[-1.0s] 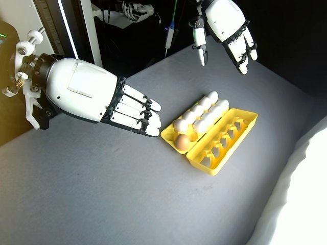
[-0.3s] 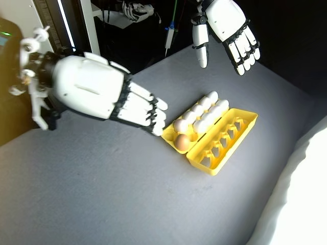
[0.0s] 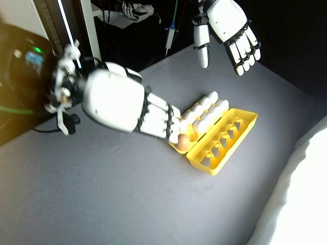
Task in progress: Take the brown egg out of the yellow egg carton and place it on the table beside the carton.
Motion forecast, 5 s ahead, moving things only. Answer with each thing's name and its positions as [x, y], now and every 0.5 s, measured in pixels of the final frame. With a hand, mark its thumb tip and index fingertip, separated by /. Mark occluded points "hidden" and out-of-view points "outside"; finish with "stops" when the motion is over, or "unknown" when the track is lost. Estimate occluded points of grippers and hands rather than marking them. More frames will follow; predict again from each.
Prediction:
left robot hand: [144, 89]/[178, 113] [169, 113]/[196, 121] [179, 123]/[201, 128] [182, 129]/[202, 130] [180, 135]/[197, 135] [177, 139]/[192, 137] [176, 140]/[191, 138] stops

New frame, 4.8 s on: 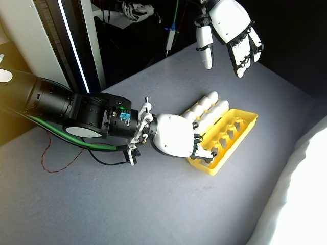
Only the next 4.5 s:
left robot hand: [176, 142]/[189, 139] [177, 142]/[191, 140] [179, 143]/[194, 141] [172, 146]/[187, 145] [164, 150]/[179, 149] [160, 153]/[177, 152] [158, 154]/[178, 153] [162, 159]/[190, 165] [161, 158]/[196, 179] [155, 154]/[188, 174]

